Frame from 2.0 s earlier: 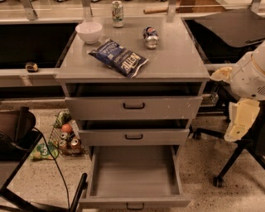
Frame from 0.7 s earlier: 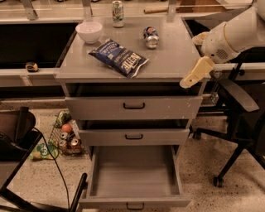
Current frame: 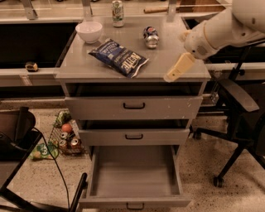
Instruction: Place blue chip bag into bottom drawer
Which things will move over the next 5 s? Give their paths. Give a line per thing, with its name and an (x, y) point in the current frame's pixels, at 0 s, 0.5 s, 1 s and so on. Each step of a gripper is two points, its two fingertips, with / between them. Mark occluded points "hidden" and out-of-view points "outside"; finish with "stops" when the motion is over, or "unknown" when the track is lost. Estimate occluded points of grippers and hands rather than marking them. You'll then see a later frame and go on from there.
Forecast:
blue chip bag: (119, 58) (119, 58) (119, 58) (119, 58) (119, 58) (119, 58) (119, 58) (117, 59) (114, 59) (113, 50) (109, 42)
robot gripper: (167, 79)/(180, 38) (145, 71)/(159, 35) (130, 67)/(147, 33) (119, 64)/(137, 33) (113, 65)/(130, 34) (109, 66)/(126, 36) (104, 68)/(122, 39) (106, 65)/(118, 45) (107, 63)/(114, 51) (107, 50)/(112, 42) (104, 41)/(109, 32)

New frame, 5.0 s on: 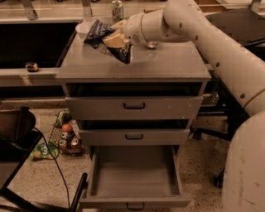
blue chip bag: (109, 42) (108, 43) (103, 48) (109, 61) (108, 63) (114, 78) (126, 98) (129, 112) (131, 117) (145, 144) (148, 159)
robot gripper: (104, 41)/(109, 32) (103, 42)/(108, 33) (98, 49)/(102, 35) (104, 62)/(106, 46) (103, 65)/(105, 48) (108, 79)/(111, 63) (120, 98)/(124, 82) (123, 113)/(126, 98) (125, 117)/(128, 102) (139, 144)/(142, 131) (141, 158)/(145, 147)

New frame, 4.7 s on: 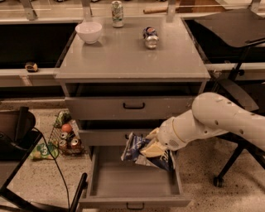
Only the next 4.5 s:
blue chip bag: (148, 153) (148, 161) (147, 166) (145, 171) (143, 173) (143, 174) (142, 175) (145, 175) (144, 176) (144, 176)
robot gripper: (142, 152)/(145, 140) (141, 161)/(145, 150) (141, 166)/(144, 155) (140, 171)/(143, 162) (139, 173)/(142, 165) (138, 174)/(141, 166) (138, 174)/(141, 166) (141, 174)/(145, 167) stops

